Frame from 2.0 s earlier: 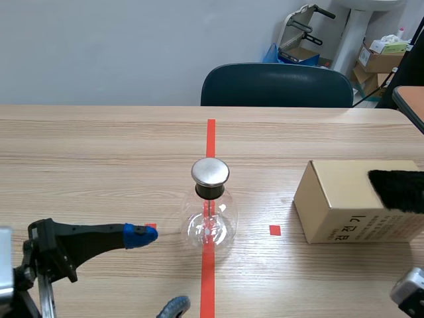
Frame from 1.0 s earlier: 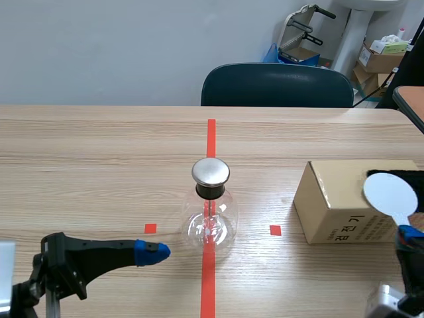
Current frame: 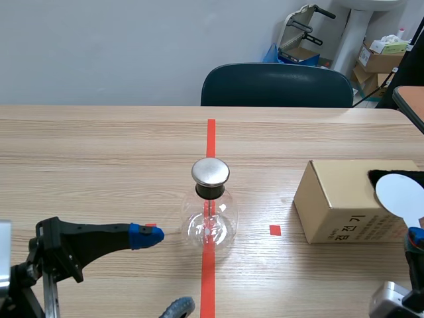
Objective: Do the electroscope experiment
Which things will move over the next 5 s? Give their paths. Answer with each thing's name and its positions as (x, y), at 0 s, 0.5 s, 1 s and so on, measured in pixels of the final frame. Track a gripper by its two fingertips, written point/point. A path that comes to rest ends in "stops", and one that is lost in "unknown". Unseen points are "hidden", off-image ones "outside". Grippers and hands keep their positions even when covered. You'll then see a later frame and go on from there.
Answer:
white round plastic paddle: (403, 200) (410, 180) (417, 160) (420, 124) (346, 121) (311, 134) (291, 152) stops
robot's left gripper: (161, 239)/(185, 292) (161, 242)/(185, 294) (166, 236)/(188, 277) (175, 234)/(175, 234) (171, 240)/(171, 240) (164, 237)/(164, 237) (167, 233)/(167, 233) (169, 234)/(169, 234) (176, 234)/(176, 234) (175, 233)/(175, 233) (182, 233)/(182, 233)
robot's right gripper: (413, 238)/(414, 237) outside outside outside (355, 152)/(355, 151) (315, 166)/(316, 166) (293, 184)/(293, 183) (290, 186)/(291, 185) stops

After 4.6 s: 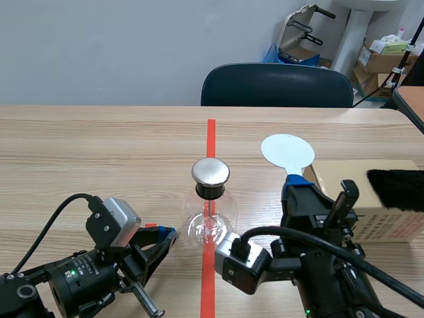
white round plastic paddle: (288, 154) (288, 154) (288, 154) (288, 154) (286, 154) (280, 155) (267, 155) (226, 158) (209, 164) (217, 162) (248, 157)
robot's left gripper: (175, 233)/(175, 233) (183, 233)/(183, 233) stops
robot's right gripper: (290, 186)/(291, 185) (290, 186)/(291, 185) (290, 186)/(291, 185) (290, 186)/(291, 185) (290, 186)/(291, 185) (290, 186)/(291, 185) (272, 187)/(273, 186) (236, 193)/(236, 192) (224, 199)/(224, 198) (226, 198)/(226, 197) (264, 191)/(264, 190)

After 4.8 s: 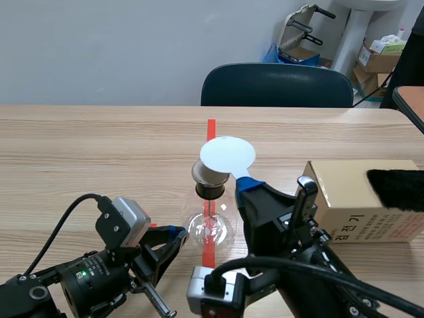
white round plastic paddle: (229, 158) (276, 156) (322, 155) (296, 159) (252, 164) (217, 169) (222, 167) (256, 160) (312, 155) (334, 154) (334, 154)
robot's right gripper: (242, 191)/(242, 190) (305, 185)/(305, 184) (329, 185)/(329, 184) (296, 185)/(296, 184) (243, 198)/(244, 197) (232, 204)/(232, 203) (232, 204)/(232, 203) (269, 190)/(269, 189) (327, 184)/(327, 183) (331, 184)/(331, 183) (331, 184)/(331, 183)

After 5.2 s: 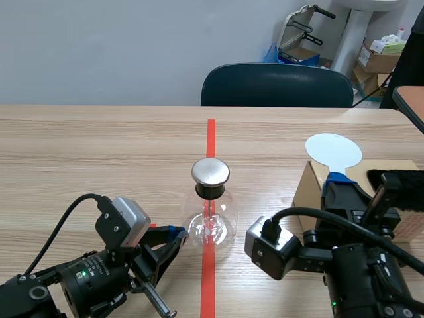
white round plastic paddle: (334, 154) (329, 153) (324, 153) (297, 156) (235, 163) (225, 166) (215, 170) (211, 171) stops
robot's right gripper: (331, 184)/(331, 183) (331, 184)/(331, 183) (331, 184)/(331, 183) (298, 185)/(298, 184) (248, 196)/(248, 195) (226, 206)/(226, 205) stops

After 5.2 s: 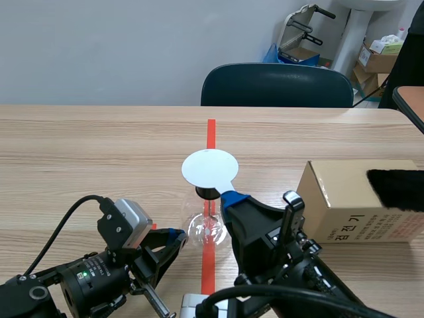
white round plastic paddle: (211, 171) (211, 171) (251, 161) (308, 155) (338, 154) (315, 154) (259, 159) (224, 167) (222, 167) (265, 159) (335, 154)
robot's right gripper: (226, 206)/(226, 205) (226, 206)/(226, 205) (244, 198)/(244, 197) (315, 184)/(315, 183) (337, 184)/(337, 183) (325, 183)/(325, 183) (262, 192)/(262, 191) (231, 204)/(231, 203) (230, 204)/(230, 203) (270, 189)/(270, 189) (331, 184)/(331, 183)

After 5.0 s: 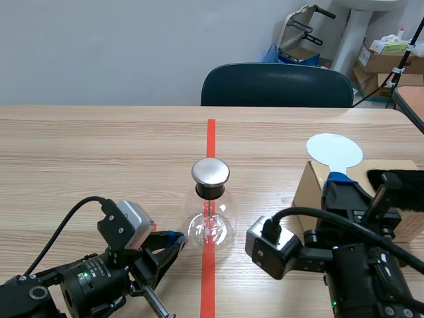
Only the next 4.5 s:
white round plastic paddle: (335, 154) (313, 153) (266, 161) (219, 170) (235, 167) (265, 160) (296, 154) (304, 153) stops
robot's right gripper: (331, 184)/(331, 183) (313, 184)/(313, 183) (253, 195)/(253, 194) (226, 207)/(226, 206) (225, 207)/(225, 206) (262, 192)/(262, 191) (302, 184)/(303, 183) stops

